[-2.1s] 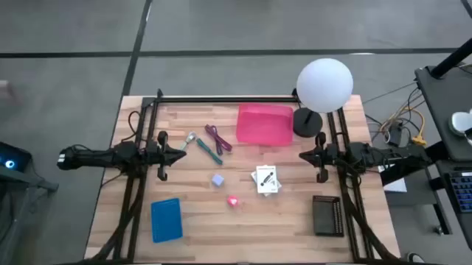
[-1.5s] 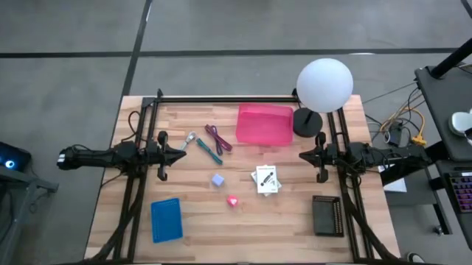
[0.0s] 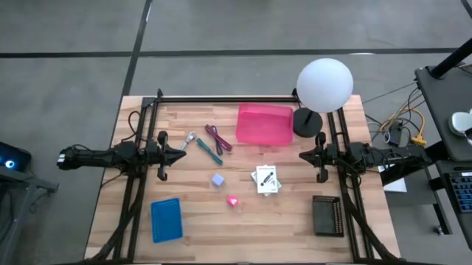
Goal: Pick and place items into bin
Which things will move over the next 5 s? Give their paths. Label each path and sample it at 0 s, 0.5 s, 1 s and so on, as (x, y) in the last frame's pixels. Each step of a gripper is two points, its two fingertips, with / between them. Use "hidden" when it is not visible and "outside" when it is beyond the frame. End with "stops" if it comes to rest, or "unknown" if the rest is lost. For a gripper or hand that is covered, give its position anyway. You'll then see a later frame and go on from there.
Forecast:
robot's left gripper: (186, 154)/(186, 154) (186, 154)/(186, 154) (186, 154)/(186, 154) (186, 154)/(186, 154) (166, 136)/(166, 136) (162, 125)/(161, 128) (178, 118)/(177, 126) (196, 122)/(201, 128) (197, 117)/(204, 123) (191, 129)/(198, 133) (182, 139)/(189, 143)
robot's right gripper: (298, 155)/(298, 155) (298, 155)/(298, 155) (298, 155)/(298, 155) (300, 152)/(300, 152) (321, 129)/(321, 129) (315, 127)/(315, 127) (306, 132)/(306, 132) stops

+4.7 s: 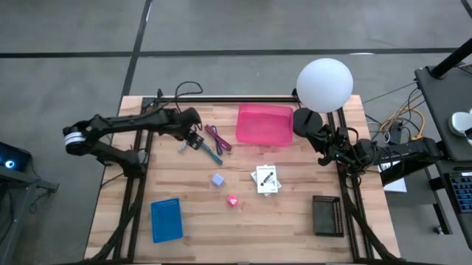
white coiled cable: (187, 141) (187, 141) (187, 141) hidden hidden (203, 127) (219, 119) (232, 126) (237, 130) stops
robot's left gripper: (187, 134)/(194, 138) (180, 141)/(187, 146) (179, 144)/(186, 149) (183, 146)/(185, 147) (185, 144)/(185, 144) (205, 129)/(205, 129) (218, 124)/(218, 124) (230, 132)/(230, 132) (237, 136)/(237, 136) stops
robot's right gripper: (304, 133)/(304, 133) (304, 133)/(304, 133) (304, 133)/(304, 133) (304, 133)/(304, 133) (304, 133)/(304, 133) (303, 134)/(303, 131) (294, 134)/(296, 127) (274, 134)/(277, 125) (252, 134)/(256, 124) (237, 133)/(241, 124) (233, 130)/(238, 120)

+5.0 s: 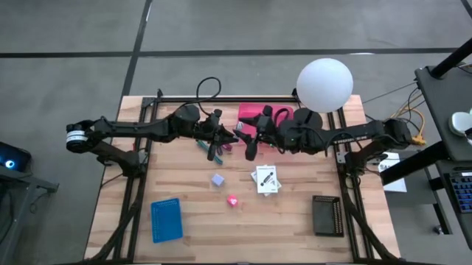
white coiled cable: (239, 131) (239, 131) (239, 130) (242, 128) (245, 127) hidden hidden hidden hidden hidden (267, 124)
robot's right gripper: (233, 130)/(238, 120) (234, 129)/(238, 121) (236, 126)/(236, 125) (237, 125)/(237, 125) (246, 121)/(246, 120) (259, 118)/(259, 118) (268, 121)/(268, 121) (274, 127)/(274, 127) stops

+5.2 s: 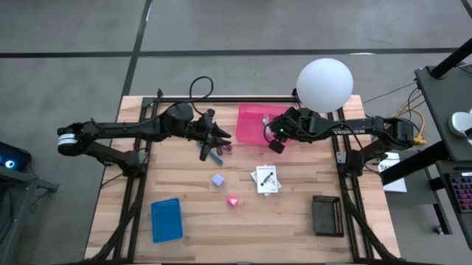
teal coiled cable: (209, 152) (209, 152) (209, 152) (209, 152) (209, 152) (206, 155) (205, 156) (208, 154) (221, 146) (226, 137) (225, 134)
robot's left gripper: (230, 136)/(230, 140) (221, 140)/(221, 144) (217, 153)/(217, 157) (215, 148)/(213, 158) (212, 150)/(209, 160) (211, 152)/(208, 161) (210, 156)/(209, 158) (213, 153)/(213, 154) (229, 144)/(229, 145) (227, 132)/(227, 132) (227, 132)/(227, 132)
robot's right gripper: (274, 131)/(275, 127) (273, 132)/(274, 129) (270, 132)/(272, 130) (269, 131)/(271, 129) (270, 131)/(271, 129) (270, 131)/(271, 129) (270, 131)/(271, 129) (270, 131)/(271, 129) (268, 134)/(270, 131) (247, 130)/(248, 126) (246, 133)/(249, 122)

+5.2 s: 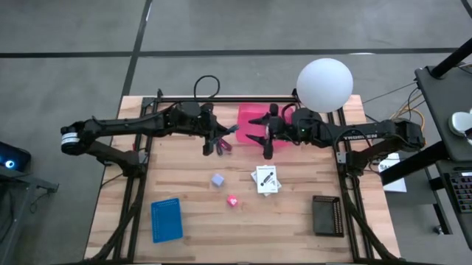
teal coiled cable: (225, 133) (227, 132) (230, 130) (232, 130) (234, 129) (234, 129) (235, 129) (237, 126) (242, 121) (248, 117) (254, 119)
robot's left gripper: (229, 130)/(229, 131) (231, 128)/(231, 128) (234, 125)/(234, 125) (237, 126)/(237, 126) (238, 125)/(238, 126) (238, 124)/(238, 125) (238, 125)/(238, 125) (237, 123)/(238, 128) (230, 125)/(230, 132) (225, 125)/(225, 133) (224, 126)/(225, 134)
robot's right gripper: (245, 134)/(247, 122) (245, 129)/(247, 118) (244, 126)/(247, 115) (240, 127)/(242, 116) (241, 122)/(243, 113) (241, 122)/(242, 117) (241, 119)/(242, 119) (242, 117)/(242, 117) (245, 113)/(245, 112) (252, 108)/(252, 108) (256, 110)/(256, 110)

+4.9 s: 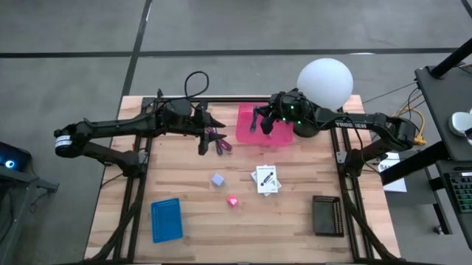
robot's left gripper: (224, 126)/(225, 133) (224, 126)/(225, 134) (224, 126)/(225, 134) (224, 126)/(225, 134) (224, 138)/(224, 146) (224, 147)/(223, 154) (225, 140)/(224, 147) (226, 144)/(225, 151) (228, 142)/(226, 149) (227, 142)/(226, 146) (226, 142)/(226, 143)
robot's right gripper: (256, 110)/(256, 110) (255, 110)/(256, 109) (254, 111)/(257, 108) (254, 112)/(257, 109) (251, 121)/(253, 118) (249, 131)/(250, 127) stops

